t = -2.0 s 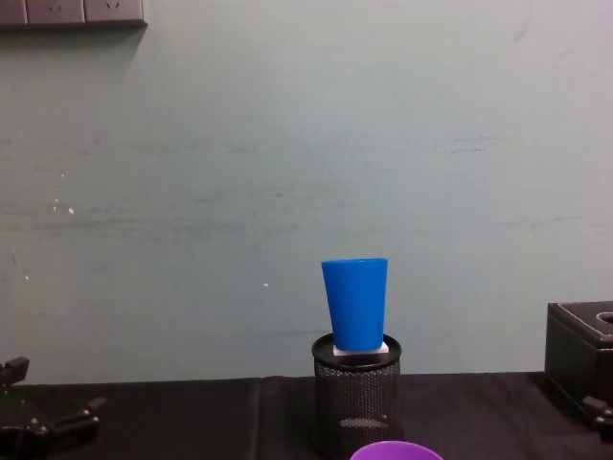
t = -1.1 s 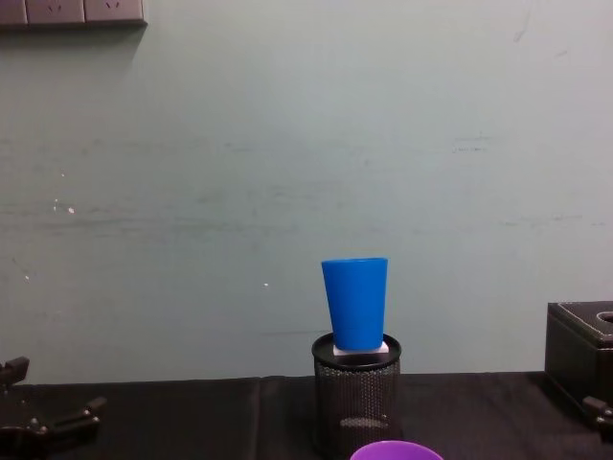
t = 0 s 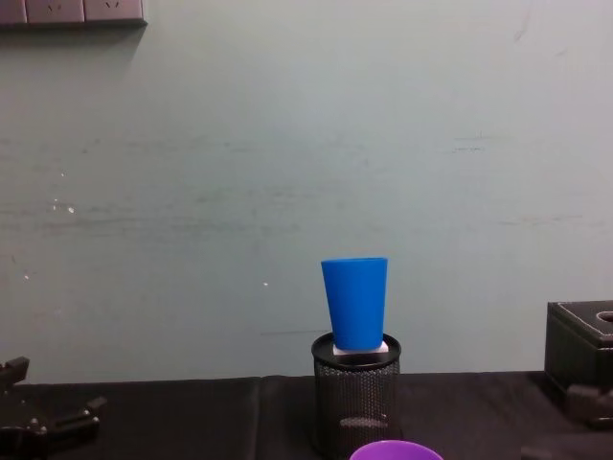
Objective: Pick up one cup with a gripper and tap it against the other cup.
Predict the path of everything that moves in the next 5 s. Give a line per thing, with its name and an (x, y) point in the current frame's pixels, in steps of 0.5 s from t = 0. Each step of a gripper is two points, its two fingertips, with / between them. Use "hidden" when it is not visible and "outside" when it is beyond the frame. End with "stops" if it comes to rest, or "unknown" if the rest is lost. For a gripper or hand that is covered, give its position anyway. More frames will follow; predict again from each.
purple plastic cup: (397, 453) (397, 453) (392, 452) (394, 451) (396, 450) (397, 450) (393, 434) (385, 394) (376, 354) (370, 331) (369, 334)
robot's right gripper: (525, 458)/(571, 398) outside outside outside/(423, 453) outside/(411, 438) outside/(407, 450) outside/(404, 453) outside/(396, 429) (351, 339)/(385, 312) (343, 304)/(378, 283) (342, 308)/(377, 287)

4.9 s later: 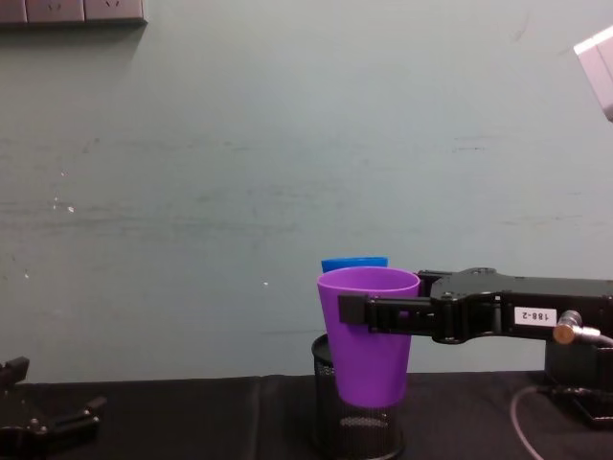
purple plastic cup: (369, 334) (369, 333) (369, 334) (369, 334) (369, 334) (369, 334) (369, 334) (369, 334) (369, 334) (369, 334) (368, 320)
robot's right gripper: (342, 308)/(377, 287) (342, 307)/(377, 286) (342, 308)/(378, 286) (342, 308)/(377, 286) (342, 308)/(378, 286) (342, 308)/(378, 286) (342, 308)/(378, 286) (342, 308)/(378, 286) (342, 308)/(378, 286) (342, 308)/(378, 286) (340, 292)/(377, 272)

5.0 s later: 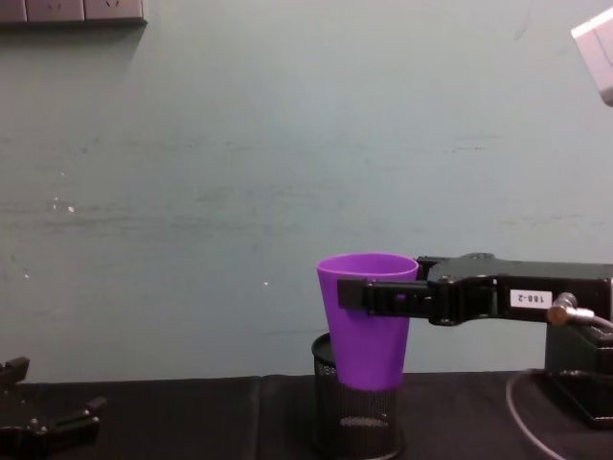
purple plastic cup: (368, 320) (357, 318) (356, 296) (361, 291) (360, 287) stops
robot's right gripper: (340, 292)/(377, 272) (329, 293)/(370, 277) (327, 268)/(369, 257) (336, 267)/(377, 257) (332, 261)/(374, 252) stops

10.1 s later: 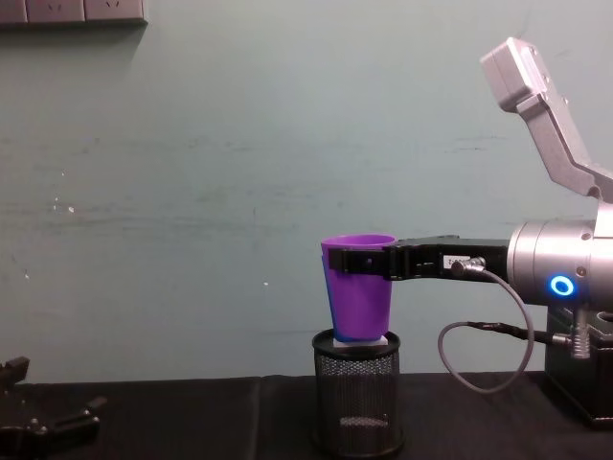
purple plastic cup: (359, 286) (359, 286) (359, 286) (361, 295) (397, 356) (418, 419) (424, 438) (418, 441) (403, 441) (393, 442) (389, 444)
robot's right gripper: (333, 259)/(374, 250) (333, 259)/(374, 250) (333, 259)/(374, 250) (334, 270)/(375, 257) (365, 313)/(407, 293) (387, 418)/(428, 385) (394, 458)/(435, 426) outside/(428, 434) outside/(416, 431) outside/(402, 435) outside/(398, 436)

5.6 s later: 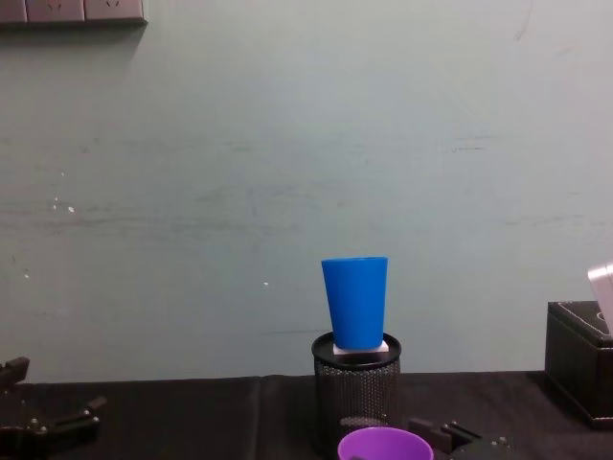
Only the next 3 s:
robot's right gripper: outside/(407, 431) (345, 423)/(404, 382) (429, 348)/(501, 322) (502, 385)/(585, 368) (506, 395)/(590, 378) stops

